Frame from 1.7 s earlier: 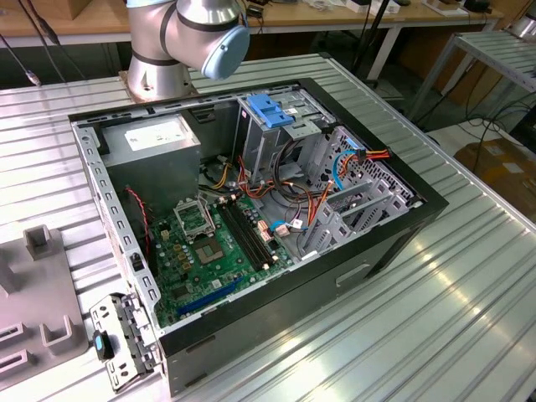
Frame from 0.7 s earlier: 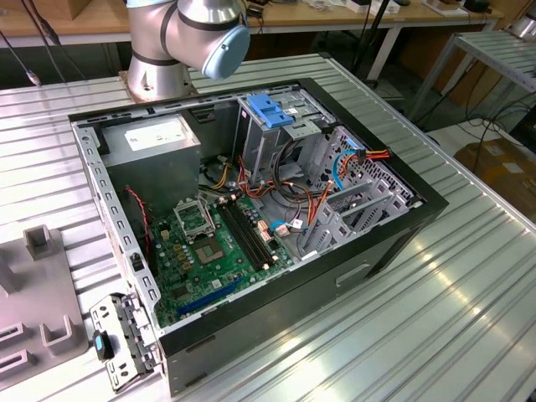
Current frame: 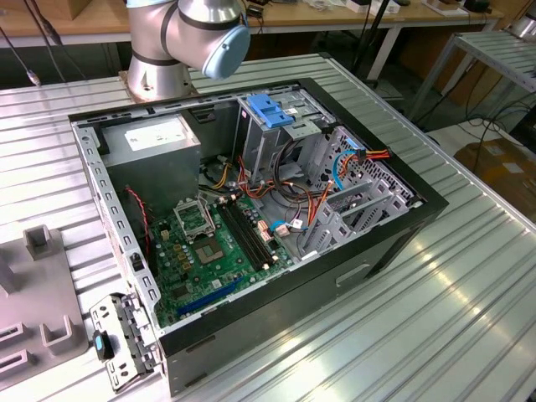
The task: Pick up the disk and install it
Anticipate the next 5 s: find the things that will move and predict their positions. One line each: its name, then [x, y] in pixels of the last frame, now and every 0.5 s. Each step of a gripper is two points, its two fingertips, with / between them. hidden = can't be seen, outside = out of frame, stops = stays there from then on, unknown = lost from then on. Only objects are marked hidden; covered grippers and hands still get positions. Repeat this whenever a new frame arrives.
hard disk in blue caddy: hidden hidden hidden hidden hidden hidden hidden [5, 126] [8, 116] [11, 104] [14, 93]

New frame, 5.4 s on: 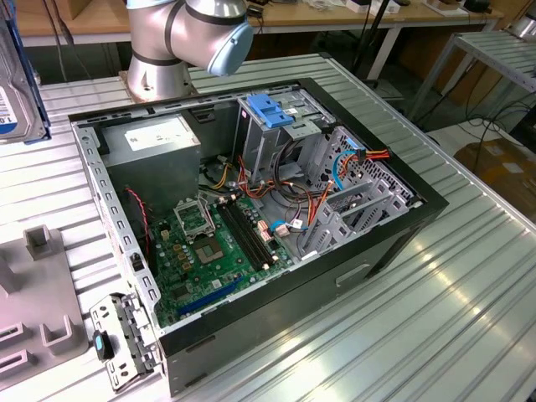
hard disk in blue caddy: [16, 86] [20, 82] [23, 77] [28, 75] [32, 73] [36, 72] [40, 70] [43, 69] [46, 69] [49, 69] [53, 71]

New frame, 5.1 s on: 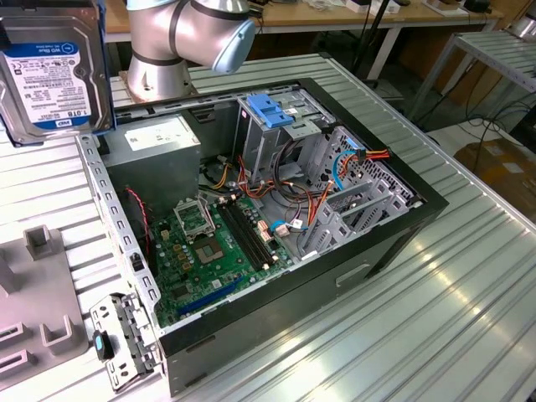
hard disk in blue caddy: [54, 72] [57, 77] [61, 81] [68, 82] [77, 80] [85, 79] [94, 78] [103, 77] [110, 76] [119, 75] [129, 74]
gripper: outside/[0, 54] outside/[3, 61] [2, 47]/[6, 65] [12, 47]/[17, 65] [28, 46]/[33, 64] [39, 45]/[45, 63] [50, 45]/[56, 62] [60, 44]/[66, 62] [68, 44]/[75, 61] [78, 44]/[85, 60] [91, 43]/[98, 59]

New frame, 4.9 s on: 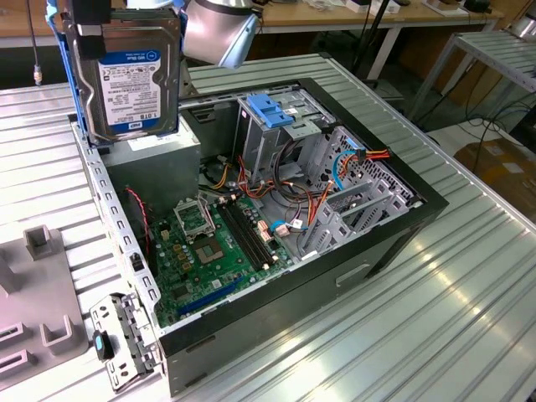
hard disk in blue caddy: [127, 75] [135, 74] [143, 74] [150, 73] [158, 73] [161, 73] [161, 73] [162, 73] [164, 75] [168, 76] [174, 80]
gripper: [89, 43]/[96, 60] [101, 42]/[108, 59] [110, 42]/[118, 58] [119, 41]/[128, 57] [126, 41]/[135, 57] [127, 41]/[135, 57] [127, 41]/[135, 57] [128, 42]/[136, 58] [129, 44]/[138, 60] [135, 43]/[144, 59] [140, 48]/[149, 64]

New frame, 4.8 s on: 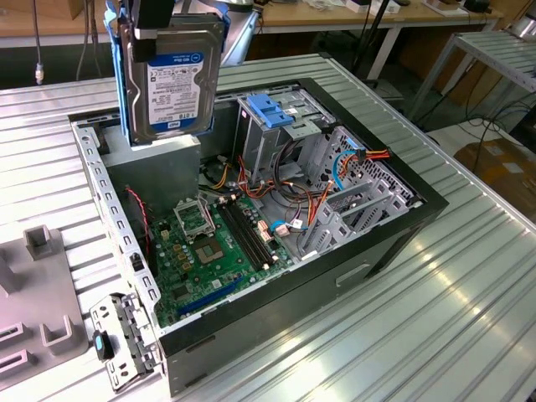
hard disk in blue caddy: [172, 77] [177, 84] [182, 87] [188, 87] [193, 86] [194, 86] [194, 86] [195, 87] [197, 89] [198, 91] [199, 94]
gripper: [138, 45]/[146, 60] [144, 52]/[153, 69] [149, 54]/[158, 70] [157, 54]/[167, 70] [161, 53]/[171, 69] [162, 53]/[172, 69] [162, 53]/[172, 69] [163, 53]/[172, 69] [165, 56]/[174, 72] [166, 58]/[176, 75] [168, 61]/[179, 78]

